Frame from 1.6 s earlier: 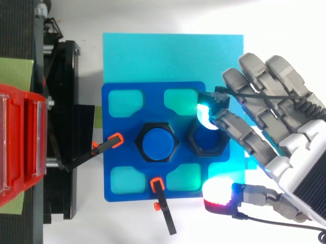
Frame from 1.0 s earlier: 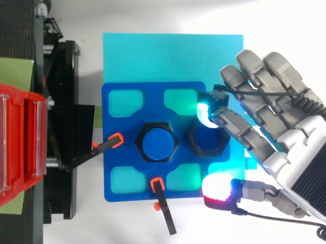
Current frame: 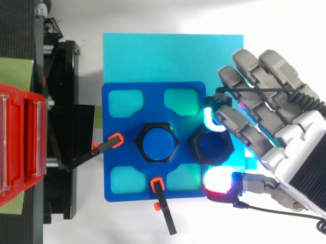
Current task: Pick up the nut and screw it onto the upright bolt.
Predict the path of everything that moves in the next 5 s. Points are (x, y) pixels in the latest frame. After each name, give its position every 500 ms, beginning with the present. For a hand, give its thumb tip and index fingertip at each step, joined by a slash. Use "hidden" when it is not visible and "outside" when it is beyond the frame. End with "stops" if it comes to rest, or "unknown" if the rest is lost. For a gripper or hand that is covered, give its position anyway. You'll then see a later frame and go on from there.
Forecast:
black hex nut: (211, 145) (210, 152) (209, 158) stops
gray five-fingered robot hand: (214, 177)/(211, 121) (228, 181)/(225, 122) (236, 186)/(231, 122) (220, 197)/(207, 119) (208, 205)/(189, 118) (215, 199)/(196, 121) (222, 197)/(204, 120) (218, 200)/(197, 124) (218, 191)/(198, 123) (215, 188)/(198, 125) (213, 189)/(196, 127)

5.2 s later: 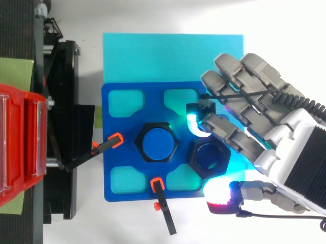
black hex nut: (209, 157) (209, 156) (209, 156) (211, 155) (213, 155) (218, 157) (212, 165) (195, 175) (161, 170) (160, 151) (163, 142)
gray five-fingered robot hand: (213, 189)/(196, 127) (216, 187)/(199, 125) (218, 185)/(202, 126) (219, 184)/(206, 126) (220, 183)/(211, 125) (224, 187)/(214, 126) (220, 201)/(204, 130) (208, 215)/(184, 135) (177, 205)/(145, 132) (176, 184)/(146, 117) (178, 174)/(150, 107)

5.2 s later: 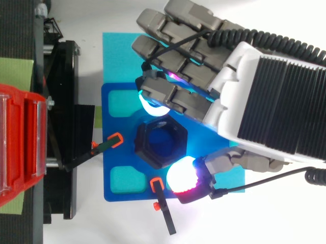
gray five-fingered robot hand: (178, 173)/(151, 106) (175, 180)/(146, 113) (175, 179)/(145, 112) (176, 177)/(146, 112) (176, 176)/(147, 112) (176, 176)/(146, 112) (175, 176)/(145, 111) (172, 179)/(140, 110) (167, 194)/(128, 110) (162, 217)/(119, 125) (159, 227)/(122, 139)

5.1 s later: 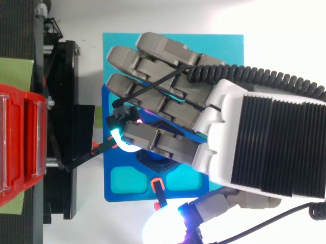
gray five-fingered robot hand: (159, 228)/(123, 142) (165, 207)/(131, 130) (170, 189)/(146, 123) (171, 172)/(173, 123) (164, 177)/(147, 116) (154, 187)/(109, 106) (151, 204)/(107, 128) (150, 224)/(114, 158) (159, 212)/(120, 151) (163, 196)/(125, 136) (170, 178)/(148, 123)

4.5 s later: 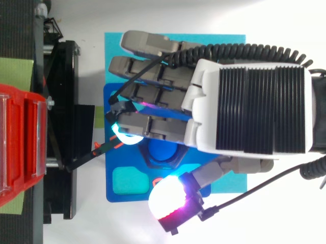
gray five-fingered robot hand: (163, 196)/(125, 136) (170, 178)/(148, 123) (176, 160)/(171, 111) (171, 170)/(150, 114) (166, 180)/(129, 118) (163, 186)/(118, 120) (168, 173)/(143, 118) (171, 166)/(158, 116) (165, 178)/(126, 116) (161, 190)/(103, 122) (165, 203)/(114, 149)

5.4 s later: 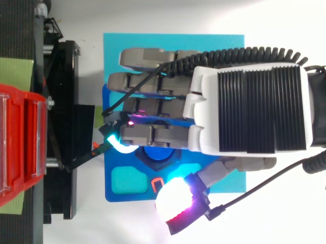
gray five-fingered robot hand: (170, 198)/(120, 145) (176, 177)/(137, 121) (181, 156)/(174, 110) (174, 160)/(141, 104) (165, 176)/(112, 113) (166, 180)/(122, 122) (169, 174)/(134, 119) (172, 167)/(148, 115) (175, 159)/(156, 109) (170, 167)/(114, 106) (167, 188)/(101, 133)

